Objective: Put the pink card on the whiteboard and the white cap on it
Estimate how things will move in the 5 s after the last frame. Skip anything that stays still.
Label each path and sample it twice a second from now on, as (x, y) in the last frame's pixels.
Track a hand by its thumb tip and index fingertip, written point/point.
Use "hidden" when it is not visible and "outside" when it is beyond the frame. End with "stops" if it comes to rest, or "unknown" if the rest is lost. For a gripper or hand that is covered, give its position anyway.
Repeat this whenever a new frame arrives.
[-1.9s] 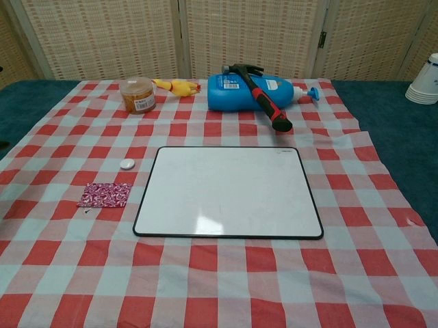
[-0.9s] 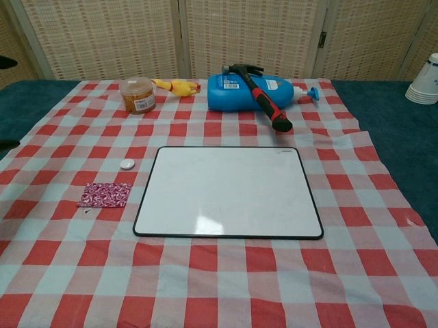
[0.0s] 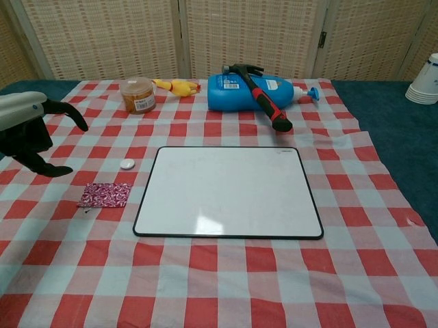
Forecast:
pink patterned card: (105, 195) (105, 195) (105, 195) (105, 195) (105, 195) (105, 195) (105, 194) (107, 184) (136, 175) (187, 171) (207, 176)
robot hand: (72, 170)/(87, 130) (95, 189)/(108, 148) (101, 200)/(114, 160) (101, 207)/(113, 170) (98, 211)/(110, 177) (97, 212)/(106, 181) (97, 210)/(105, 181) (97, 199)/(105, 173) (126, 188)/(133, 163) (178, 183)/(183, 158) (200, 187)/(203, 164)

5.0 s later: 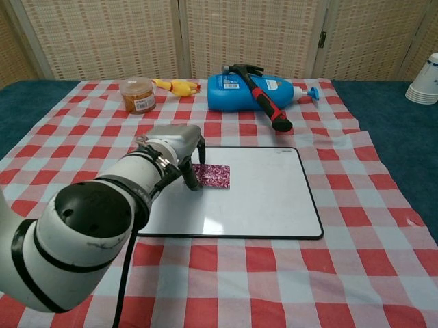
small round white cap: (127, 164) (127, 164) (127, 164) (127, 164) (127, 164) (127, 164) (127, 164) (126, 165) (140, 154) (204, 167) (220, 165)
robot hand: (200, 187)/(203, 164) (199, 187)/(203, 155) (158, 167)/(160, 146) (135, 166)/(137, 151) (132, 170)/(134, 155) (131, 170)/(132, 156) (130, 171)/(131, 158) (128, 172)/(129, 159) (143, 162)/(144, 149) (205, 176)/(207, 161) (218, 174)/(223, 159)

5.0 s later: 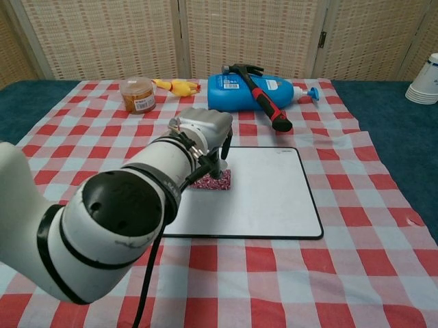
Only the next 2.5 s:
small round white cap: (220, 165) (211, 169) (206, 172) (207, 174) stops
robot hand: (218, 174)/(223, 159) (210, 178)/(215, 162) (205, 181)/(209, 165) (207, 183)/(211, 166) (207, 177)/(210, 157) (203, 165)/(205, 145)

